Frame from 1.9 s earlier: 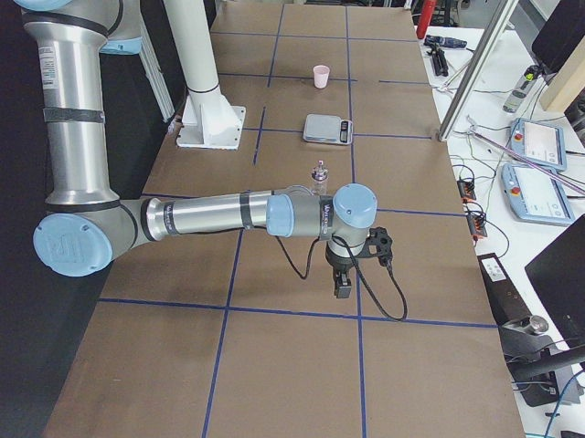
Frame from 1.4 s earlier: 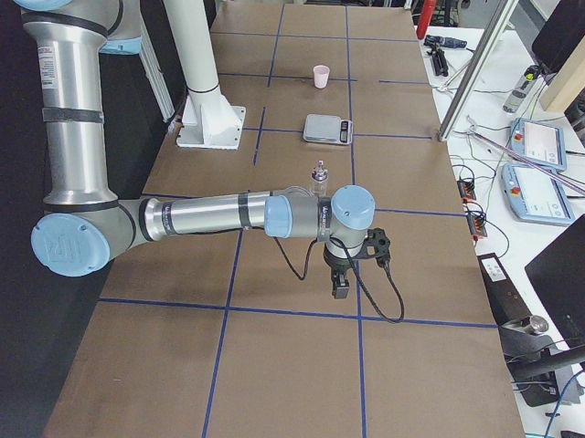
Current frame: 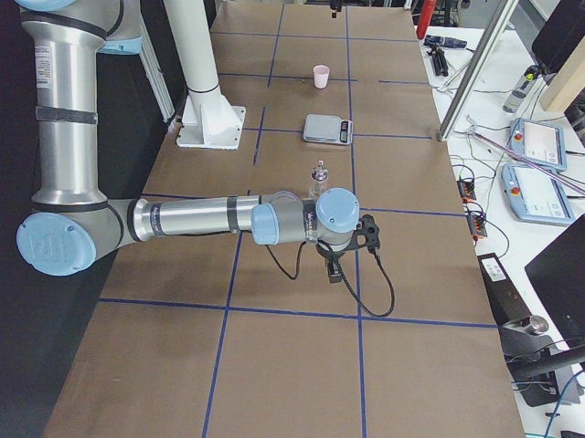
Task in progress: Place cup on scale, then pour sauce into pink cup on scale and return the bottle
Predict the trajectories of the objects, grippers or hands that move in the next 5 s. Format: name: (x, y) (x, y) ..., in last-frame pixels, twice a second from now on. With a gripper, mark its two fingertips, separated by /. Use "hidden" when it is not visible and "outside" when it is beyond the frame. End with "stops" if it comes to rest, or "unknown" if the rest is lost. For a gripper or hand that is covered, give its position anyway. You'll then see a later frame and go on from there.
pink cup: (321, 77) (321, 77) (321, 77) (321, 77) (321, 77) (321, 77) (321, 77) (323, 83) (325, 92) (327, 101) (326, 113)
robot's left gripper: (339, 13)/(334, 19) (328, 35)/(326, 41) (327, 49)/(325, 57) (325, 58)/(323, 66) (325, 63)/(323, 70) (323, 67)/(321, 72) (322, 70)/(321, 72) (324, 68)/(324, 69) (325, 77)/(325, 78) (328, 97)/(328, 98) (328, 107)/(328, 107)

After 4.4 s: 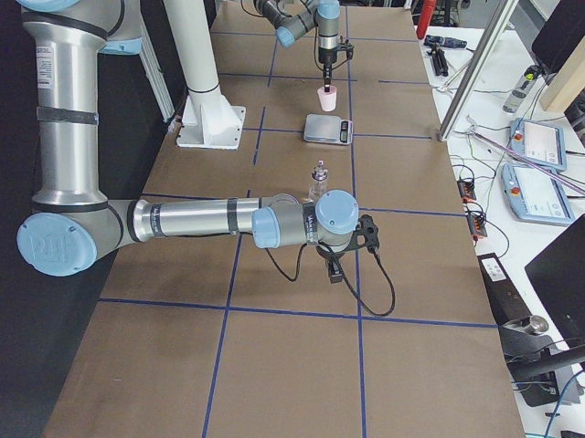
pink cup: (327, 99) (326, 111) (328, 115) stops
robot's left gripper: (328, 93)/(328, 93) (327, 106)/(327, 106) (328, 109)/(328, 110) (327, 109)/(327, 111) (326, 102)/(326, 109) (326, 86)/(325, 93) (329, 81)/(330, 88) (331, 79)/(332, 86) (332, 78)/(333, 84) (335, 76)/(336, 82) (337, 75)/(338, 81)
robot's right gripper: (326, 243)/(332, 274) (326, 243)/(332, 274) (325, 243)/(332, 274) (325, 243)/(332, 274) (326, 238)/(332, 269) (327, 212)/(335, 240) (312, 195)/(321, 219) (296, 186)/(306, 210) (294, 180)/(301, 202) (297, 181)/(301, 203) (301, 185)/(303, 206)

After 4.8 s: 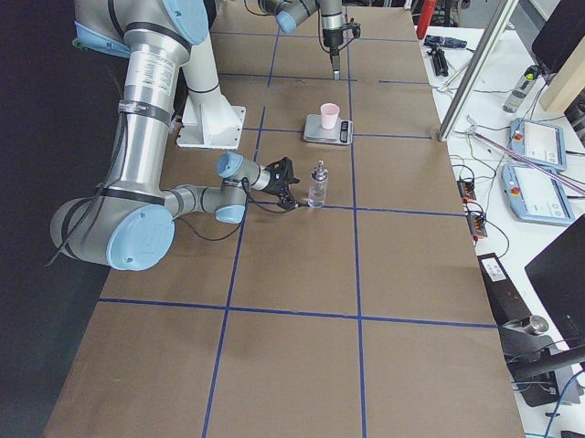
clear glass sauce bottle: (318, 186) (318, 186) (318, 186) (318, 186) (318, 186) (318, 186) (318, 186) (318, 186) (318, 186) (319, 185) (325, 167)
robot's right gripper: (299, 183)/(302, 205) (305, 182)/(307, 202) (308, 179)/(310, 198) (311, 175)/(313, 195) (313, 178)/(314, 197) (315, 184)/(316, 203) (318, 184)/(319, 203) (321, 185)/(321, 203) (322, 185)/(323, 204) (325, 188)/(325, 201) (332, 169)/(333, 181)

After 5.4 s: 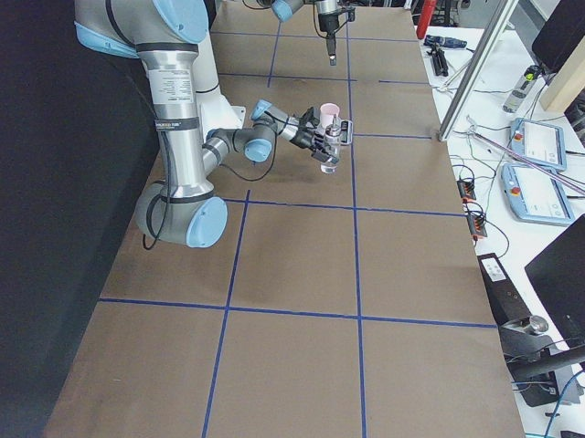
clear glass sauce bottle: (331, 148) (330, 137) (330, 129) (332, 126) (334, 124) (336, 123) stops
robot's left gripper: (335, 61)/(335, 66) (342, 53)/(341, 58) (342, 51)/(340, 57) (341, 51)/(339, 56) (340, 49)/(338, 54) (337, 47)/(336, 52) stops
robot's right gripper: (336, 153)/(338, 162) (335, 141)/(337, 146) (334, 137)/(338, 138) (334, 132)/(339, 131) (335, 135)/(342, 133) (338, 135)/(345, 132) (341, 137)/(348, 131) (342, 139)/(348, 130) (343, 137)/(350, 126) (345, 137)/(351, 124) (346, 135)/(352, 122)

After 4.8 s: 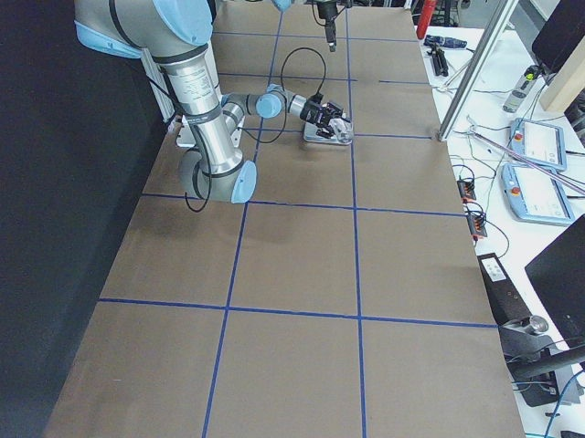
clear glass sauce bottle: (339, 127) (341, 125) (343, 123) (344, 123) (343, 125) (341, 126) (340, 128) (338, 129) (336, 134) (334, 147) (333, 161)
robot's right gripper: (345, 136)/(351, 123) (347, 134)/(353, 120) (348, 133)/(354, 118) (350, 130)/(356, 115) (350, 128)/(356, 113) (349, 135)/(354, 123) (344, 137)/(351, 129) (342, 132)/(349, 131) (341, 141)/(346, 146) (341, 151)/(344, 161) (339, 167)/(341, 179)

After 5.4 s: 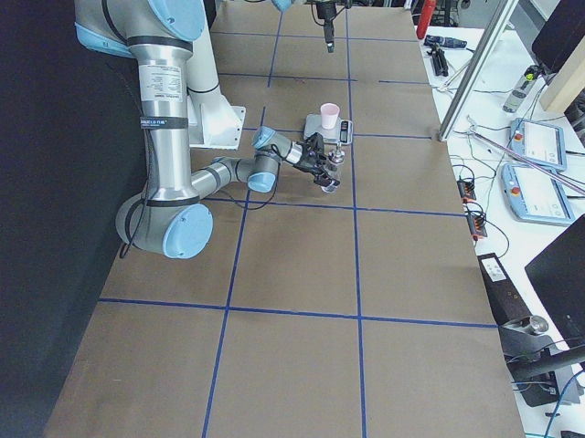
clear glass sauce bottle: (332, 171) (332, 174) (333, 178) (334, 182) (332, 184) stops
robot's right gripper: (338, 172)/(339, 184) (339, 178)/(340, 191) (340, 180)/(340, 193) (339, 183)/(339, 196) (338, 185)/(338, 198) (335, 184)/(335, 201) (332, 184)/(332, 202) (321, 184)/(321, 202) (312, 188)/(313, 206) (304, 193)/(305, 212) (314, 213)/(316, 235)

